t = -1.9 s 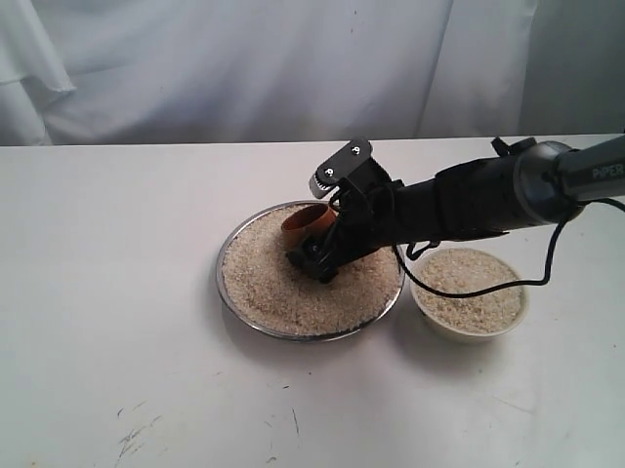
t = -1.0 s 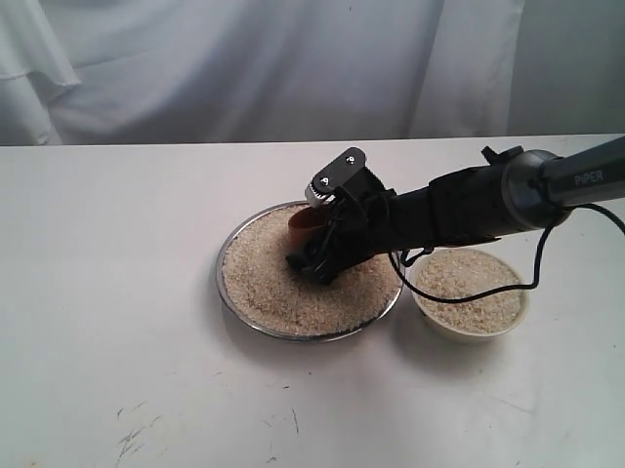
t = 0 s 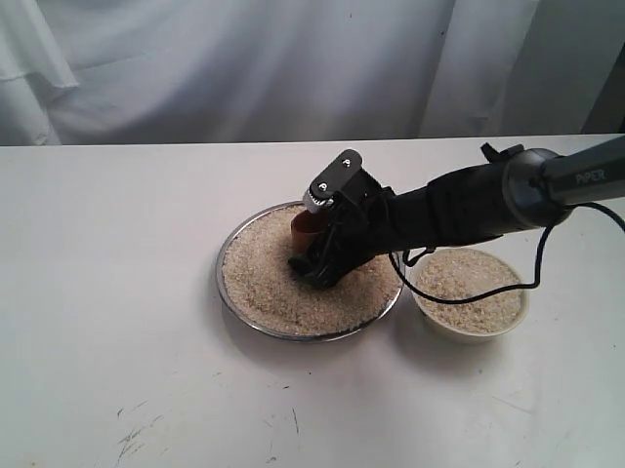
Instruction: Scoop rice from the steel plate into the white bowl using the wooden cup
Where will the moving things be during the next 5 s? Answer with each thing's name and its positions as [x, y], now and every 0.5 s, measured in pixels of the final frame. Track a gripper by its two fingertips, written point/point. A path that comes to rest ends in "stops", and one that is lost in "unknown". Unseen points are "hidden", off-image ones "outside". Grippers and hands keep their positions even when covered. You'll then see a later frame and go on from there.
wooden cup: [313, 233] [297, 216] [281, 200] [270, 190] [280, 207] [290, 225] [296, 242] [298, 243] [322, 205] [373, 175] [448, 201]
robot's right gripper: [300, 266]/[332, 229] [326, 230]/[345, 175] [328, 202]/[295, 160] [291, 199]/[249, 170] [312, 233]/[265, 210] [336, 265]/[290, 233] [321, 282]/[280, 240] [324, 276]/[296, 225] [328, 241]/[308, 186] [393, 209]/[368, 146] [486, 236]/[456, 174]

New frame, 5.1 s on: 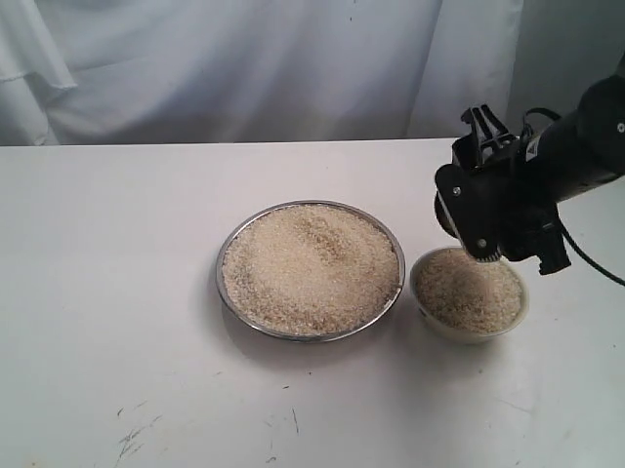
wooden cup: [463, 206] [474, 217] [484, 210] [493, 203] [499, 201] [494, 204] [486, 204] [496, 206] [505, 209] [506, 204] [511, 192]
robot's right gripper: [490, 240]/[458, 178] [502, 250]/[461, 196] [518, 229]/[462, 191] [522, 200]/[461, 171] [536, 227]/[469, 202] [522, 218]/[456, 194] [516, 210]/[450, 185] [528, 226]/[459, 202] [540, 220]/[470, 196] [538, 213]/[466, 190] [544, 202]/[470, 179]

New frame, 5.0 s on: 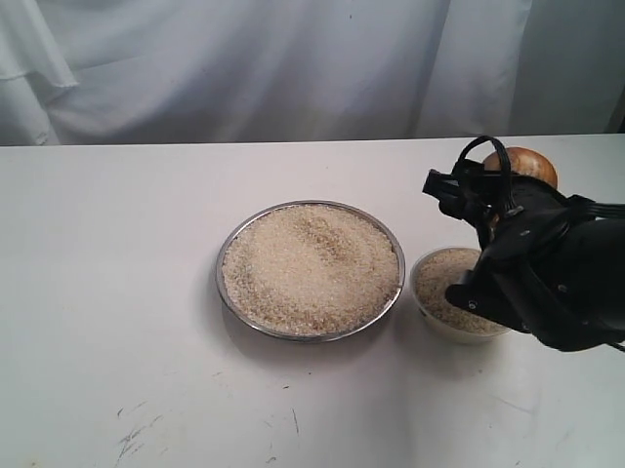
wooden cup: [511, 192] [510, 176] [489, 158] [459, 136] [420, 176] [354, 286] [297, 328] [241, 337] [219, 361] [212, 368] [213, 363]
robot's right gripper: [544, 202]/[470, 179] [541, 189]/[467, 164] [498, 214]/[488, 143] [449, 103]/[516, 49] [371, 221]/[398, 155] [317, 354]/[319, 272] [277, 377]/[278, 297] [205, 402]/[203, 321] [193, 429]/[188, 346] [189, 422]/[193, 344] [190, 406]/[197, 332]

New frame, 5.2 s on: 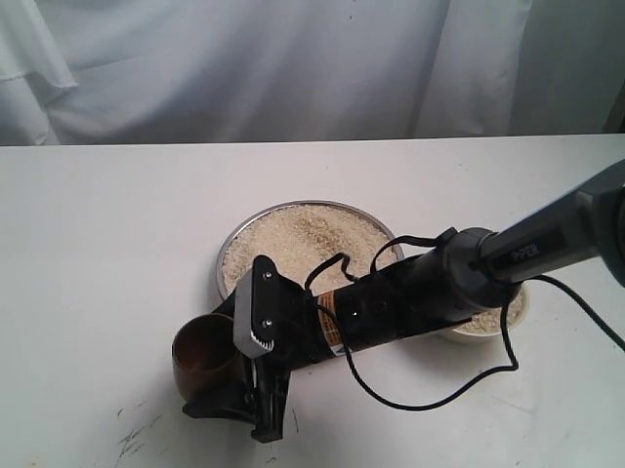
robot's right gripper: [188, 407]/[197, 333] [192, 407]/[202, 334] [185, 398]/[199, 327] [187, 411]/[196, 337] [185, 416]/[196, 333] [178, 408]/[192, 318] [188, 294]/[210, 208] [263, 153]/[281, 141] [327, 56]/[327, 56] outside outside

